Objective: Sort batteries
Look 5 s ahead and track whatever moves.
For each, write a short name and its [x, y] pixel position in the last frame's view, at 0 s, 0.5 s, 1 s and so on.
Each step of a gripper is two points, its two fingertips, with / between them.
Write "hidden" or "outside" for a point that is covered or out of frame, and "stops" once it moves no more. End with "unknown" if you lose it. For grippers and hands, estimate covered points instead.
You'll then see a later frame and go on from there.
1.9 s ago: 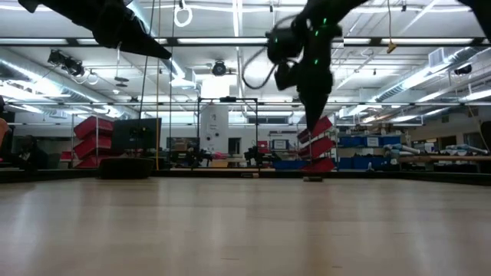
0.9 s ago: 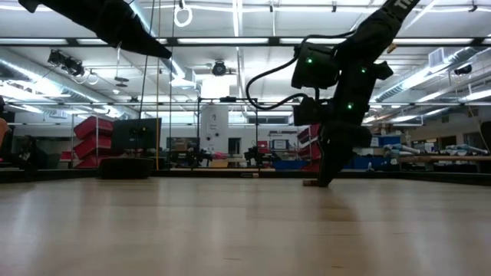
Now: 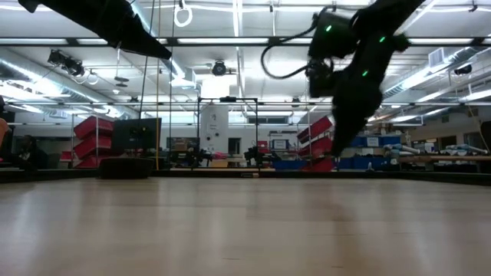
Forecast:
black and copper battery: [249, 176] [249, 176] [249, 176] [249, 176] [249, 176] [249, 176] [249, 176] [247, 176] [242, 176] [235, 176] [226, 176]
robot's right gripper: [329, 158]/[329, 158] outside outside [393, 84]/[399, 89] [273, 84]/[273, 84] [230, 118]/[230, 118] [251, 160]/[251, 160] [253, 176]/[253, 176] [240, 155]/[241, 155] [246, 171]/[246, 171] [229, 159]/[230, 159]

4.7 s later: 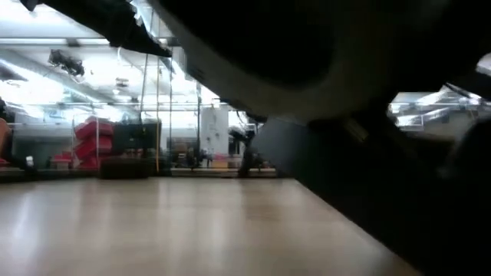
black and copper battery: [229, 176] [223, 176] [223, 176] [223, 176] [223, 176] [223, 176] [223, 176] [224, 176] [226, 176] [228, 176] [262, 123]
robot's left gripper: [170, 55]/[171, 55] [168, 61]/[171, 60] [215, 101]/[215, 101] [221, 142]/[222, 142] [222, 146]/[229, 147] [218, 157]/[226, 159] [213, 166]/[222, 167] [214, 177]/[222, 180] [220, 180]/[225, 181] [223, 179]/[223, 179] [257, 129]/[257, 129]
robot's right gripper: [236, 172]/[237, 172] [231, 134]/[231, 134] [278, 46]/[278, 46] outside outside outside outside outside outside outside [347, 0]/[347, 1]

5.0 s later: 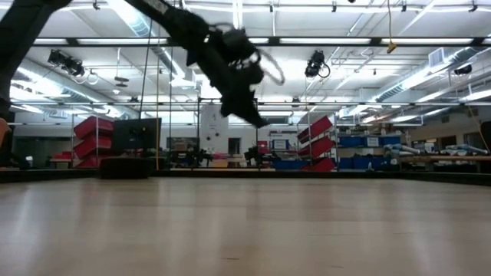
black and copper battery: [262, 123] [318, 69] [304, 91] [286, 76] [268, 61] [268, 60] [268, 59] [268, 58] [423, 60] hidden hidden
robot's left gripper: [257, 129]/[257, 129] [310, 77]/[310, 76] [299, 93]/[298, 93] [262, 94]/[261, 94] [261, 68]/[260, 68] [260, 70]/[260, 70] [263, 66]/[263, 66] [262, 68]/[260, 69] [241, 89]/[233, 96] [239, 74]/[229, 78] [209, 2]/outside
robot's right gripper: [347, 0]/[347, 1] [369, 28]/[369, 28] [362, 58]/[362, 59] [325, 50]/[325, 51] [276, 48]/[279, 49] [267, 54]/[274, 53] [267, 56]/[273, 55] [269, 55]/[271, 54] [408, 67]/[407, 69] outside outside

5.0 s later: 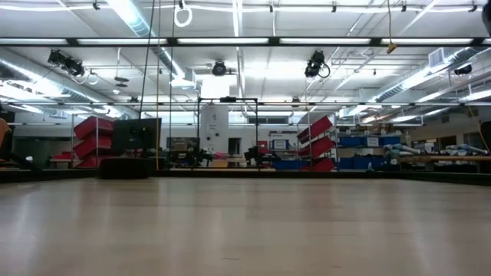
orange plastic basket: [2, 138] [2, 138] [2, 138] [2, 138] [2, 138] [2, 138] [2, 132] [9, 166] stops
robot's left gripper: [209, 2]/outside outside outside [67, 50]/[26, 20] outside outside outside outside outside [96, 40]/[96, 40] [100, 38]/[100, 38]
robot's right gripper: outside [426, 26]/[420, 37] outside outside outside outside outside outside outside outside outside

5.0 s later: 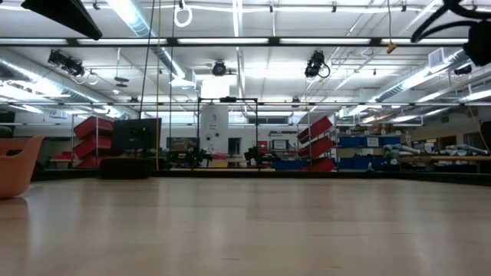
robot's left gripper: [100, 38]/[100, 38] [100, 38]/[100, 38] [100, 38]/[100, 38] [100, 37]/[100, 37] outside outside outside [106, 61]/[106, 61] stops
robot's right gripper: outside outside outside outside outside outside outside [398, 41]/[398, 41] [398, 36]/[398, 36] stops

